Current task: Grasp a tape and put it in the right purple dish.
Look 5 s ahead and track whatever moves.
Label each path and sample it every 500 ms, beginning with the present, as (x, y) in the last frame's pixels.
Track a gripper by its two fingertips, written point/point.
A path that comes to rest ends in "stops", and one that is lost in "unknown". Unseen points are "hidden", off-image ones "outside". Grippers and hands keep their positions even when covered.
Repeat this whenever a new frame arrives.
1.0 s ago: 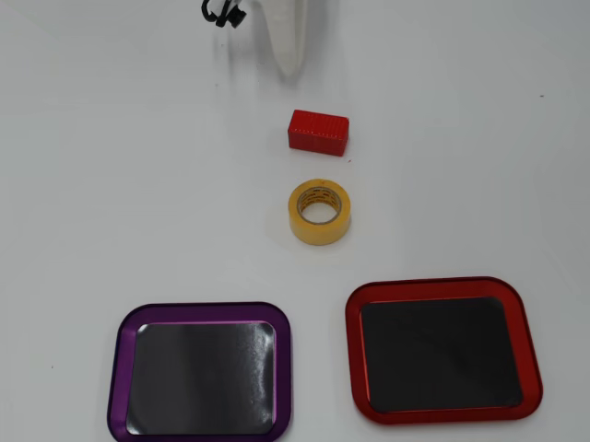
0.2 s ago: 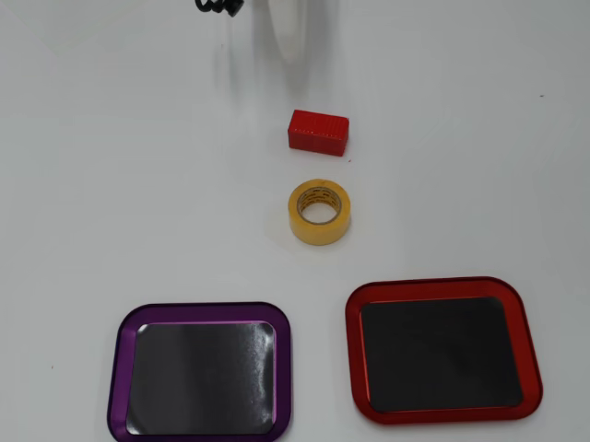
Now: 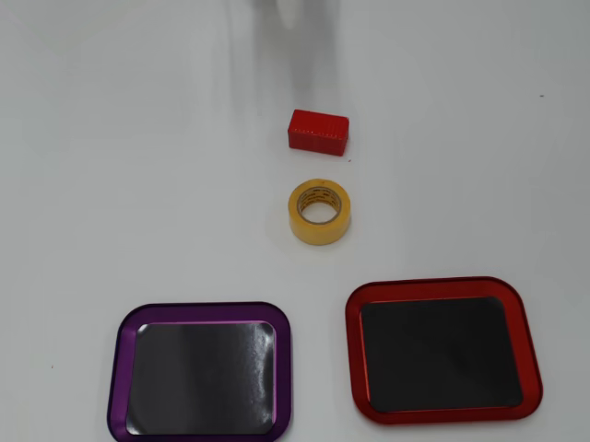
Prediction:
yellow tape roll: (319, 212) (319, 212) (319, 212) (319, 214) (320, 227) (321, 229) (321, 229) (322, 229) (324, 188) (288, 215) (243, 261)
red block: (319, 133) (319, 133) (319, 133) (319, 133) (319, 133) (319, 133) (319, 133) hidden (321, 124) (322, 122) (322, 119)
white robot gripper: (289, 27)/(295, 26) (297, 111)/(302, 99) (306, 161)/(309, 140) (334, 192)/(332, 179) (336, 208)/(333, 191) (334, 212)/(332, 193) (331, 213)/(330, 193) (329, 222)/(328, 205) (324, 183)/(325, 174) (287, 208)/(290, 200) (242, 252)/(246, 243)

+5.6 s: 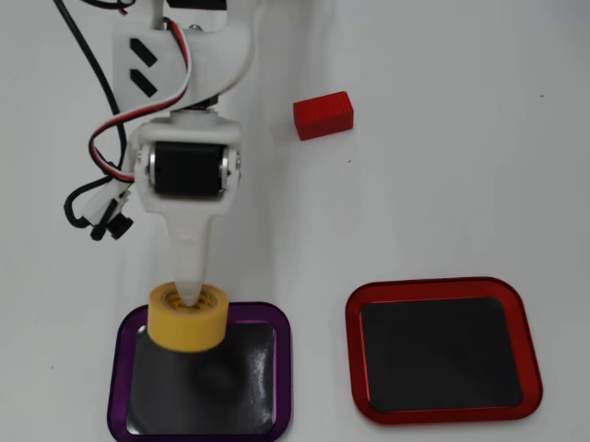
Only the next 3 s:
yellow tape roll: (188, 317) (155, 401) stops
white robot gripper: (189, 304)/(194, 295) (194, 280)/(202, 253) (185, 41)/(211, 30) (233, 68)/(251, 57) (255, 89)/(264, 94) (268, 85)/(275, 88) (279, 74)/(285, 72)

